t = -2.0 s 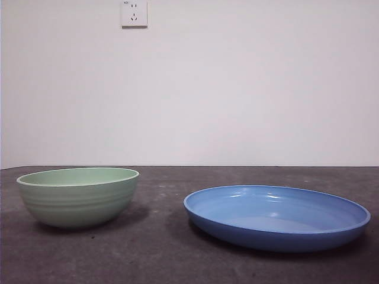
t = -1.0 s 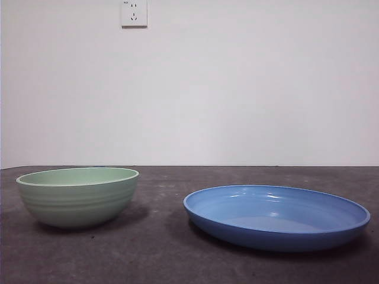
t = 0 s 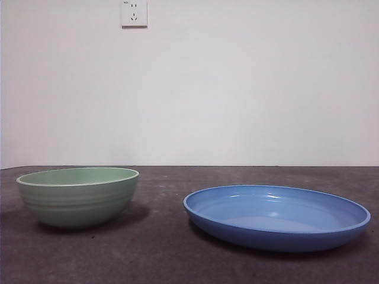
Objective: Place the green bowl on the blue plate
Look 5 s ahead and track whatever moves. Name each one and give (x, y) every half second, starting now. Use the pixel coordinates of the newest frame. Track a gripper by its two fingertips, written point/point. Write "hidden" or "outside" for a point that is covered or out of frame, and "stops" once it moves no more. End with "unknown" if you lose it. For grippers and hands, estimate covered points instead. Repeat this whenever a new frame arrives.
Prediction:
green bowl: (78, 197) (78, 197) (78, 197) (78, 197) (78, 197) (78, 197) (78, 197) (78, 197) (78, 197) (79, 191) (112, 170)
left gripper: outside outside outside outside (0, 47)/(29, 14) (2, 73)/(48, 40) (8, 142)/(68, 113) (13, 200)/(75, 175) (27, 204)/(67, 191) (29, 190)/(50, 188) (65, 165)/(75, 165)

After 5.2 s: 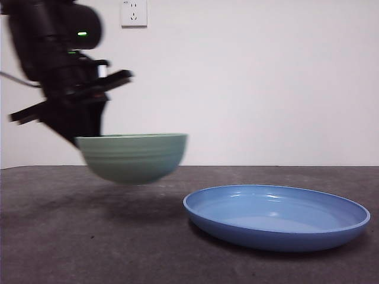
green bowl: (131, 159) (222, 157) (269, 182) (270, 191) (269, 196) stops
left gripper: (86, 154)/(94, 153) (175, 153)/(182, 151) (217, 178)/(224, 176) (218, 187)/(229, 184) (205, 154)/(245, 141) outside outside outside outside outside outside

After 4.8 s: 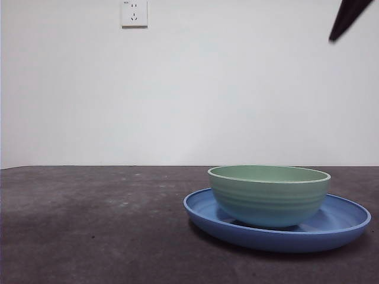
green bowl: (269, 196) (269, 196) (269, 196) (266, 192) (256, 175) (178, 165) (165, 192) stops
blue plate: (277, 218) (277, 218) (277, 218) (274, 214) (264, 195) (179, 187) (166, 213) stops
right gripper: (332, 41)/(378, 62) (335, 131)/(378, 152) (331, 190)/(364, 209) (324, 205)/(338, 207) (320, 188)/(327, 187) (244, 181)/(253, 180) (234, 205)/(245, 203) (236, 151)/(260, 163) (295, 51)/(318, 70) outside outside

